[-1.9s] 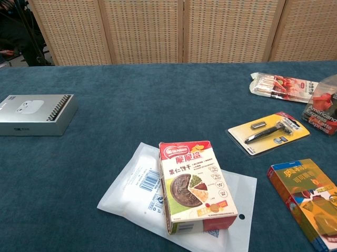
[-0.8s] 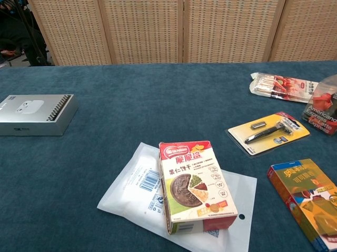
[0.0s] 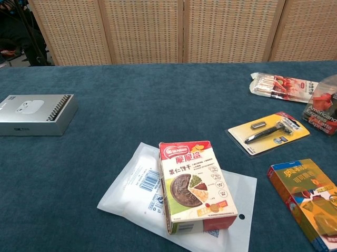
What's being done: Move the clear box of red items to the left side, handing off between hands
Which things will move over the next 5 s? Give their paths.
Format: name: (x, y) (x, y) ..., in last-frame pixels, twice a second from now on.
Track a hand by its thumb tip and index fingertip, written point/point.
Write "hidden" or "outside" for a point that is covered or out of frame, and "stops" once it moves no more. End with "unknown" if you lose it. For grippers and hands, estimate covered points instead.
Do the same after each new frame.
clear box of red capsules: (328, 104) (328, 104) (328, 104) (328, 104) (326, 103) (328, 103) (324, 98) (309, 85) (273, 76) (224, 76) (194, 81)
right robot hand: outside (336, 98)/(331, 60) (336, 101)/(328, 62) (336, 105)/(329, 69) (336, 107)/(327, 75) (336, 107)/(329, 81) (334, 102)/(326, 77) (320, 89)/(306, 63) (280, 80)/(265, 53) (228, 80)/(214, 54) (196, 85)/(185, 61)

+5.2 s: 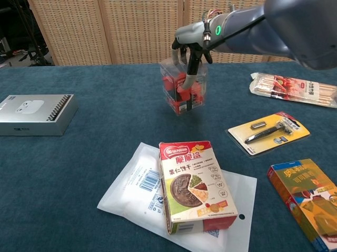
clear box of red capsules: (183, 85) (191, 87) (193, 92) (199, 101) stops
right robot hand: (185, 88)/(176, 64) (186, 88)/(185, 65) (186, 94)/(189, 70) (196, 106)/(197, 79) (207, 102)/(205, 61) (240, 82)/(224, 43) (304, 68)/(279, 11) outside outside outside outside
left robot hand: outside outside outside outside outside outside outside outside outside (55, 70)/(83, 11) (125, 74)/(149, 27)

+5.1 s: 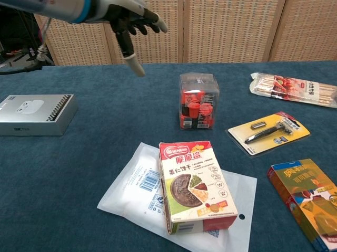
clear box of red capsules: (199, 101) (199, 101) (199, 101) (199, 101) (193, 98) (174, 84) (133, 68) (81, 57) (48, 54) (37, 67) (36, 74)
left robot hand: (143, 75)/(166, 31) (181, 90)/(199, 52) (198, 101)/(211, 63) (200, 108)/(212, 74) (192, 104)/(202, 78) (172, 87)/(183, 65) (130, 71)/(143, 49) (76, 62)/(92, 38) (41, 59)/(59, 36) (29, 71)/(48, 48) (24, 76)/(46, 51)

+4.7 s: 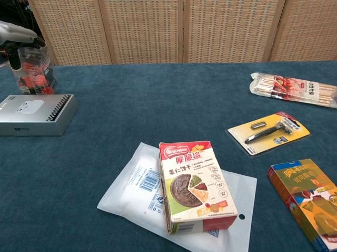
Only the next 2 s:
clear box of red capsules: (34, 73) (38, 75) (43, 77) stops
left robot hand: (25, 76)/(45, 53) (23, 76)/(47, 49) (27, 71)/(48, 39) (41, 39)/(53, 0) outside

